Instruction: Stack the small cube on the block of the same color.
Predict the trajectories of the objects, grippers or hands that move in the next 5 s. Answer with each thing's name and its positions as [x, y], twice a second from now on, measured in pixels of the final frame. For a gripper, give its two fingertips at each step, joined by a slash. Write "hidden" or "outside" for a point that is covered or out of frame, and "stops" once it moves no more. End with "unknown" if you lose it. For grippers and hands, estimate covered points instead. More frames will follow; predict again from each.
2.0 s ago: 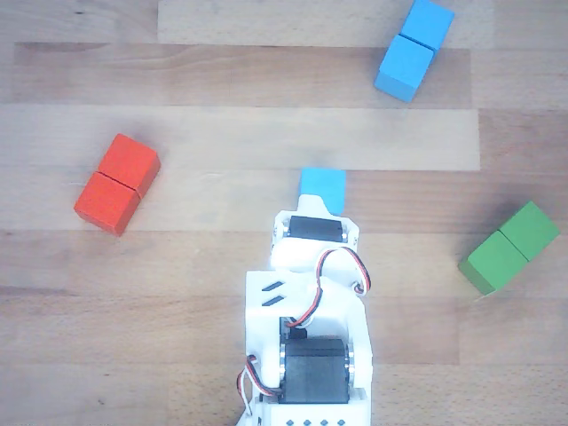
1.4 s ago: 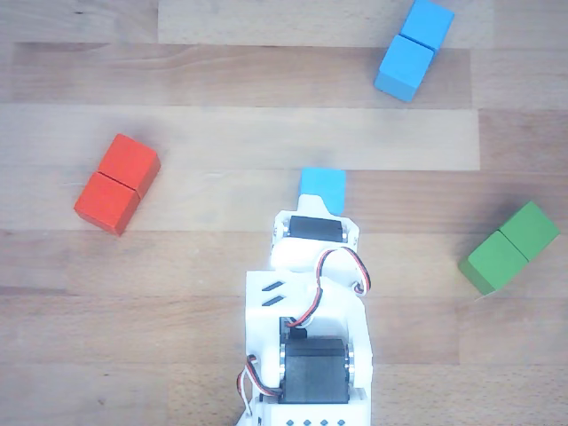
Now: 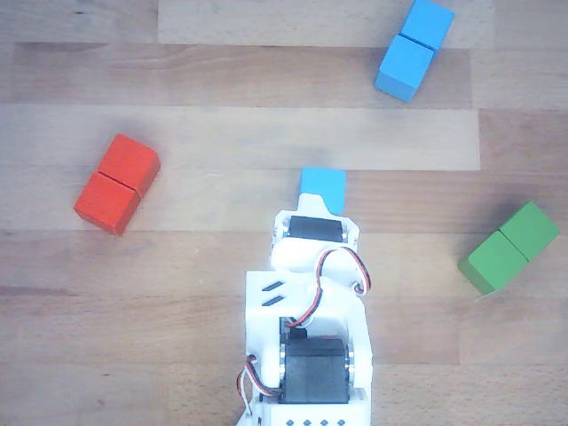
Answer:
white robot gripper: [310, 195]/[310, 208] [311, 192]/[311, 204] [319, 122]/[318, 138] [320, 129]/[318, 161] [321, 137]/[318, 184] [322, 146]/[319, 202] [322, 154]/[319, 215] [325, 159]/[321, 219] [328, 164]/[323, 215] [329, 172]/[326, 212] [362, 121]/[356, 161]

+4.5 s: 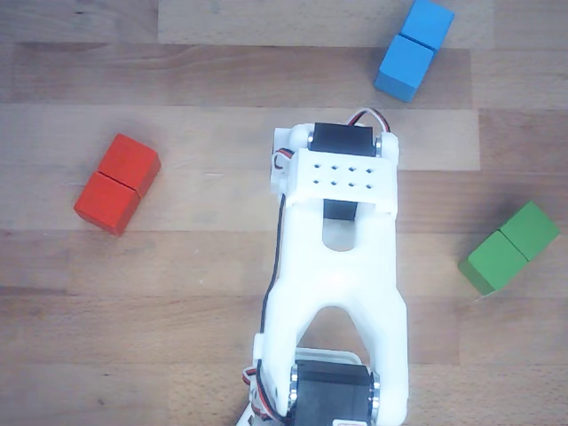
white robot gripper: [329, 172]/[326, 212] [362, 121]/[356, 161] [395, 70]/[387, 109] [421, 29]/[411, 68] [420, 26]/[410, 65] [423, 14]/[410, 66] [464, 25]/[442, 81] [480, 68]/[454, 121] [398, 106]/[385, 164] [328, 179]/[326, 207] [312, 209]/[311, 223]

